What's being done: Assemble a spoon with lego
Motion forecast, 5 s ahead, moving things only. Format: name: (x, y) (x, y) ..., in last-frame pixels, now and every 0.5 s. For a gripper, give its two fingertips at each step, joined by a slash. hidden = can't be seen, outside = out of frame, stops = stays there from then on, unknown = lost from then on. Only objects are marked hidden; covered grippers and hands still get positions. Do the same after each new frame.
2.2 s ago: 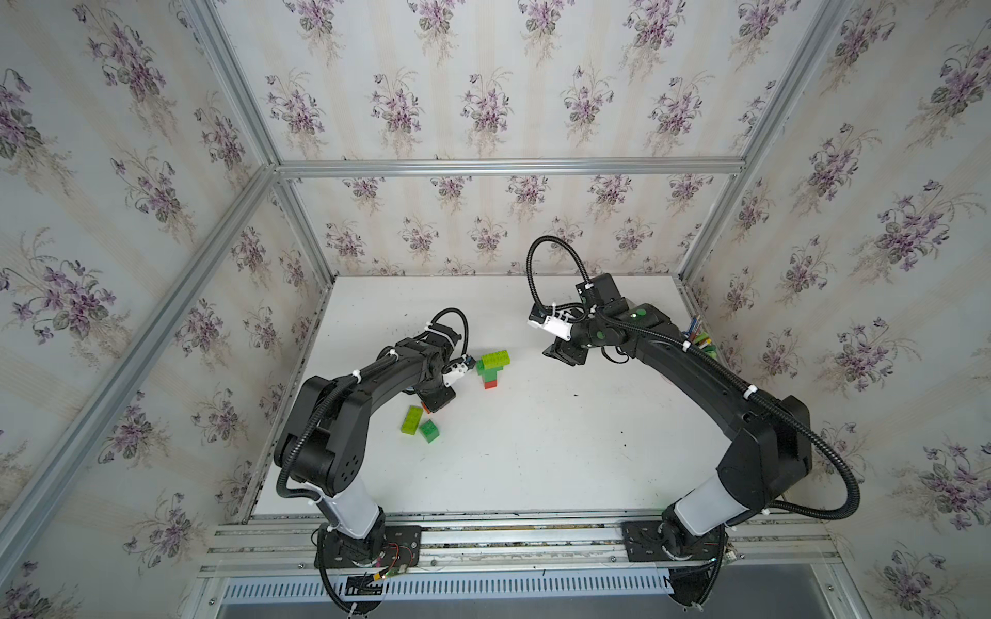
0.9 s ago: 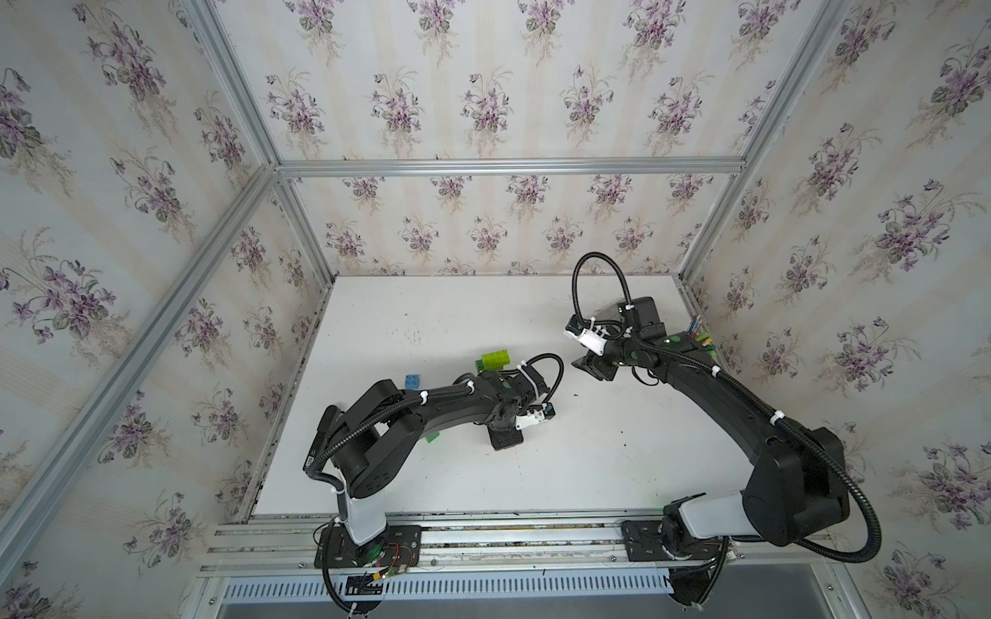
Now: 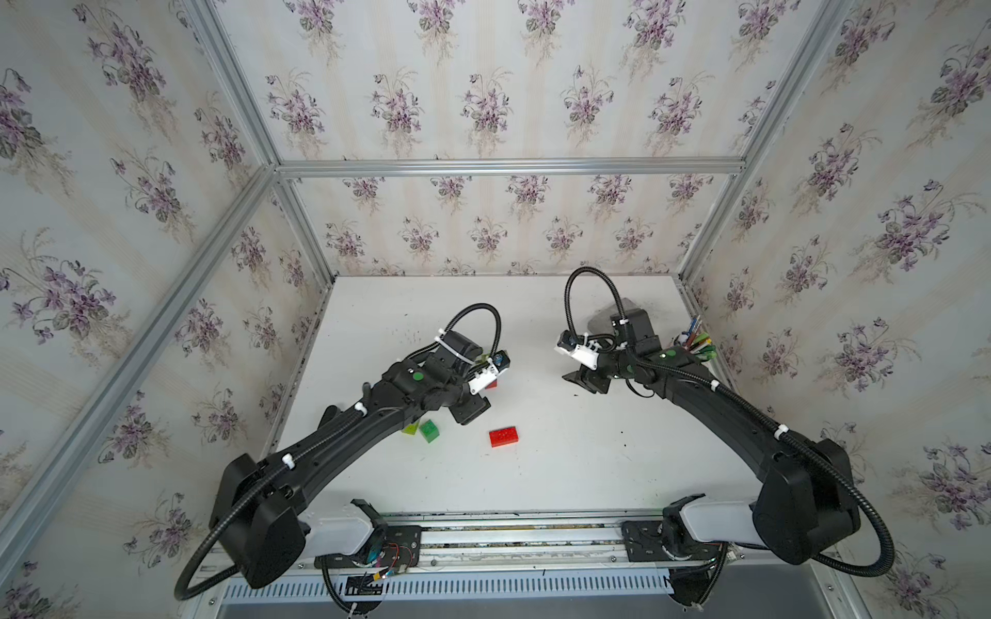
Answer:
red lego brick: (503, 436) (503, 436) (503, 436) (503, 436) (516, 417) (537, 386) (543, 377) (542, 373) (522, 357) (501, 350) (492, 352)
robot's left gripper: (470, 383)/(484, 406) (415, 382)/(437, 399) (413, 391)/(435, 407) (413, 392)/(435, 408) (420, 392)/(442, 409) (454, 378)/(477, 399) (460, 361)/(484, 380) (453, 358)/(478, 375) (439, 369)/(463, 390) (430, 376)/(454, 398) (429, 378)/(453, 400)
robot's right gripper: (564, 377)/(571, 356) (514, 437)/(511, 413) (502, 449)/(497, 427) (500, 447)/(497, 431) (506, 425)/(505, 412) (536, 387)/(537, 375) (539, 382)/(541, 370) (538, 377)/(540, 365) (520, 363)/(521, 350) (488, 351)/(489, 340) (487, 358)/(488, 346)

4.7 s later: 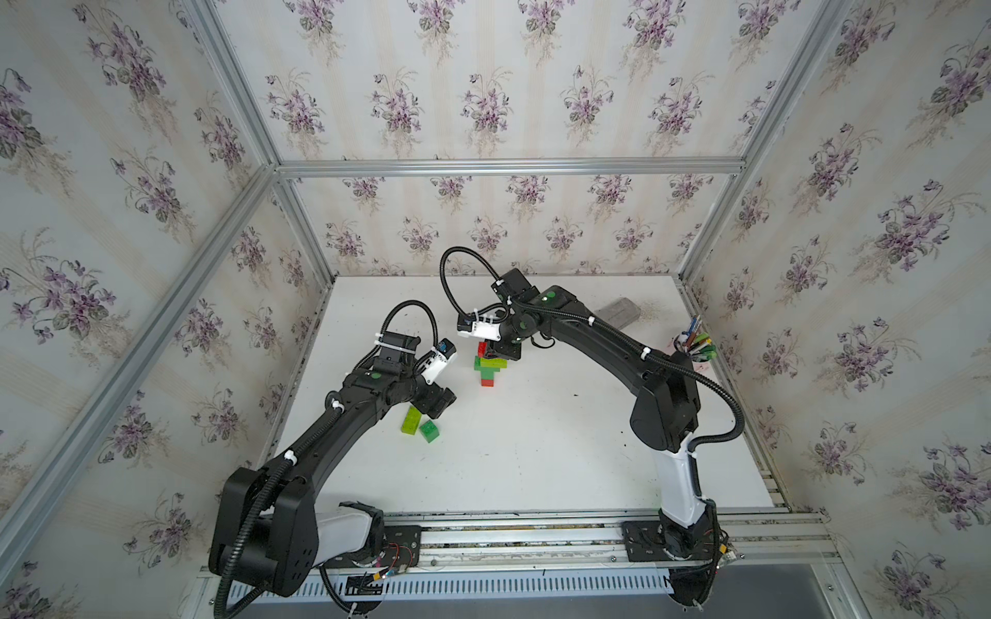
robot's left gripper: (429, 377)/(454, 399) (429, 378)/(454, 400) (430, 379)/(454, 401) (429, 379)/(454, 401) (429, 380)/(453, 401) (412, 385)/(440, 406) (417, 415)/(439, 439) (427, 427)/(435, 437) (476, 415)/(483, 426) (493, 425)/(502, 441) (492, 426)/(502, 443)
robot's right gripper: (486, 354)/(487, 343) (488, 360)/(489, 348) (489, 360)/(490, 349) (488, 364)/(490, 353) (486, 360)/(489, 340) (490, 352)/(494, 327) (517, 354)/(522, 329) (525, 352)/(531, 327) (559, 357)/(571, 335) (568, 352)/(582, 332) (567, 350)/(580, 329)

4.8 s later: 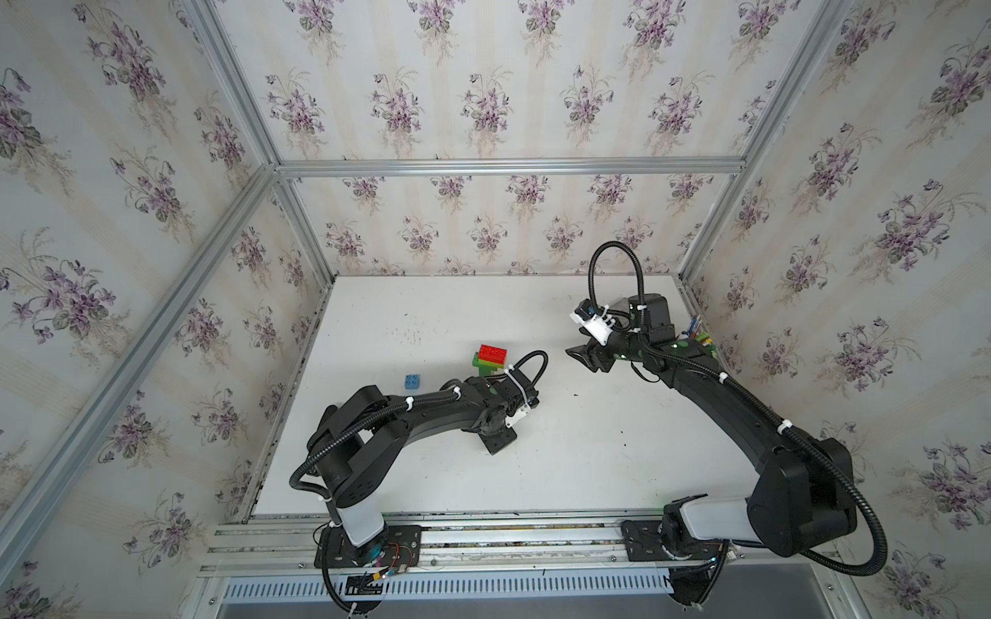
robot's left gripper: (490, 427)/(501, 445) (494, 426)/(502, 437) (481, 388)/(488, 399) (464, 340)/(468, 352) (466, 335)/(467, 347) (462, 339)/(464, 351) (462, 340)/(464, 352) (464, 345)/(466, 357) (466, 344)/(469, 355) (471, 349)/(473, 360) (473, 350)/(475, 361)
robot's right gripper: (568, 351)/(581, 331) (568, 351)/(580, 331) (561, 369)/(572, 348) (528, 371)/(536, 350) (502, 376)/(510, 355) (496, 365)/(506, 346) (499, 360)/(510, 341) (509, 368)/(521, 348) (518, 337)/(528, 342) (503, 341)/(510, 356) (495, 342)/(503, 357)

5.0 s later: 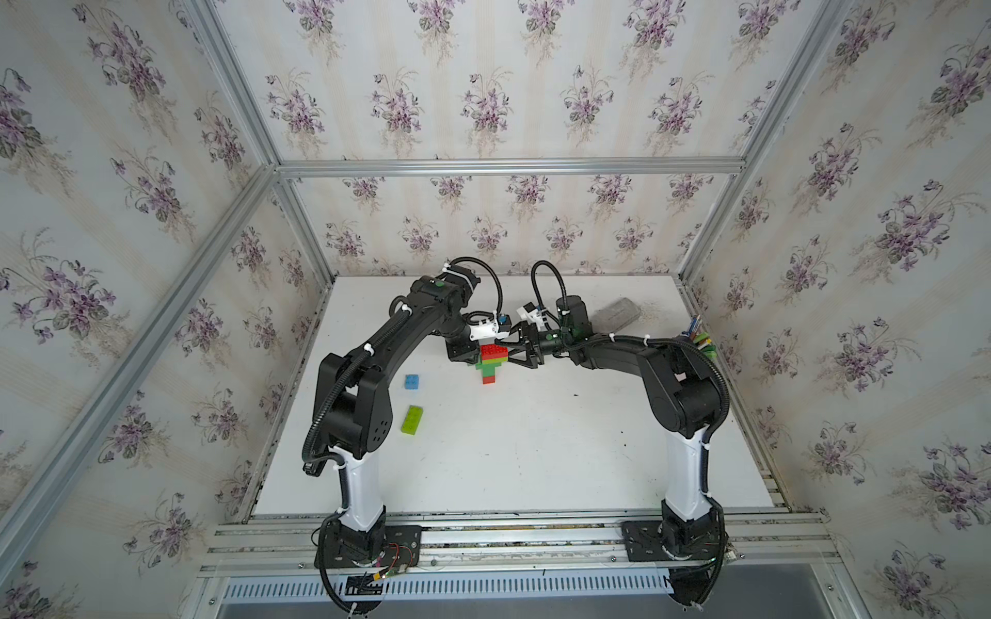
robot's left gripper: (473, 350)/(475, 361) (475, 349)/(477, 360) (475, 351)/(477, 362) (476, 352)/(478, 363) (478, 352)/(480, 363) (479, 352)/(480, 362) (480, 353)/(482, 368) (481, 336)/(484, 360) (478, 329)/(482, 352) stops

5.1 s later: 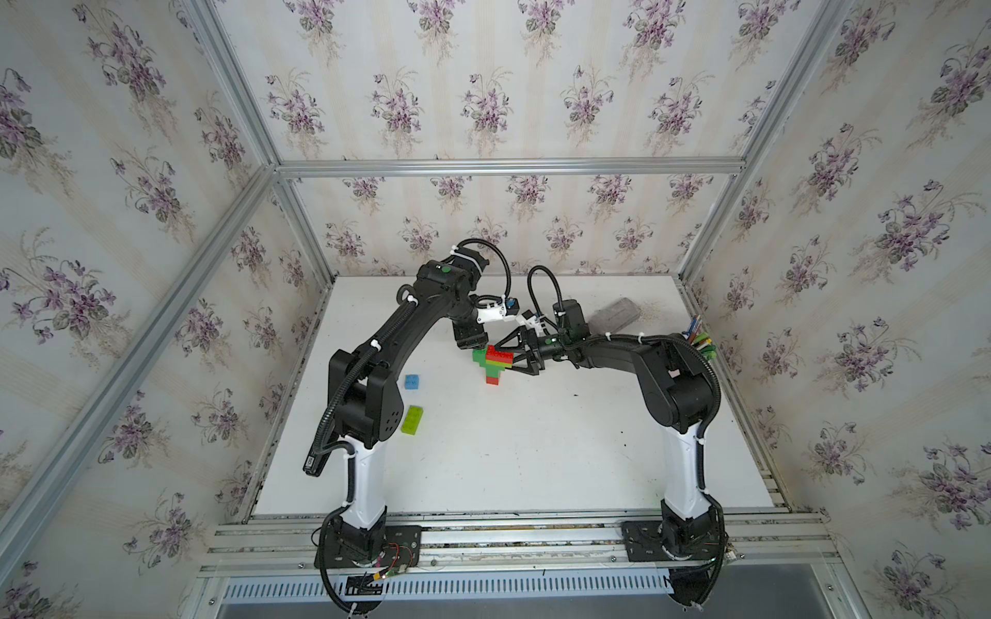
robot's left gripper: (477, 323)/(482, 347) (476, 322)/(481, 348) (471, 318)/(477, 345) (430, 347)/(444, 375) (400, 397)/(423, 416) (401, 411)/(423, 424) (407, 413)/(417, 419) (430, 409)/(439, 419) (501, 422)/(506, 434) (511, 426)/(516, 441) (514, 411)/(521, 433)
robot's right gripper: (495, 348)/(504, 365) (496, 346)/(506, 363) (502, 348)/(512, 365) (518, 352)/(528, 362) (531, 352)/(544, 356) (533, 348)/(547, 352) (534, 348)/(549, 351) (553, 342)/(569, 340) (574, 342)/(598, 328) stops

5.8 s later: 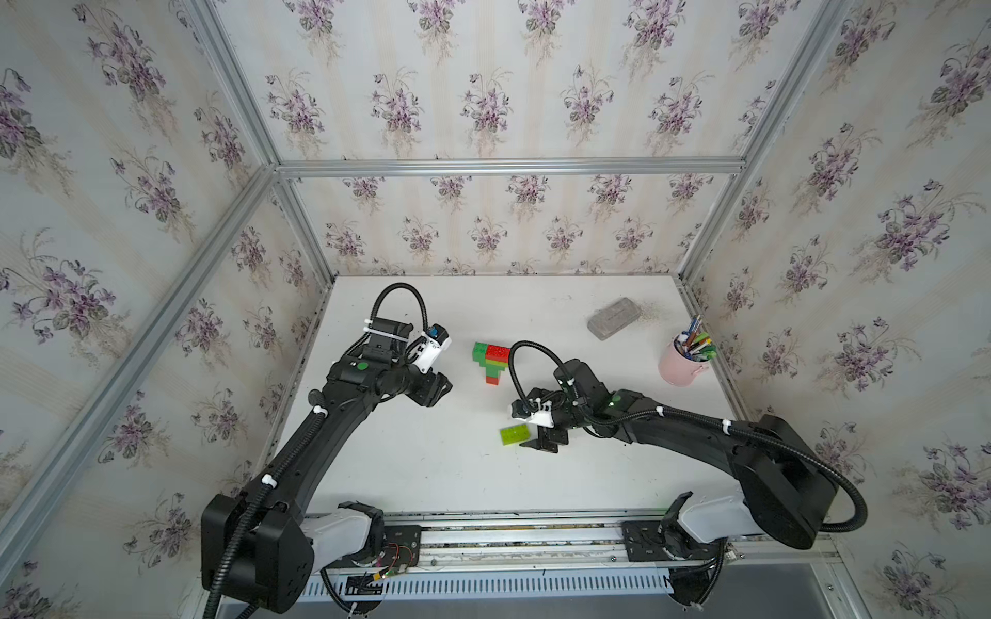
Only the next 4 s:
lime green lego brick: (514, 435) (514, 435) (514, 435) (512, 428) (499, 372) (488, 342) stops
robot's right gripper: (522, 443)/(520, 407) (515, 444)/(512, 418) (512, 443)/(509, 424) (513, 437)/(512, 425) (503, 388)/(506, 375) (480, 339)/(484, 328) (484, 342)/(488, 332) stops

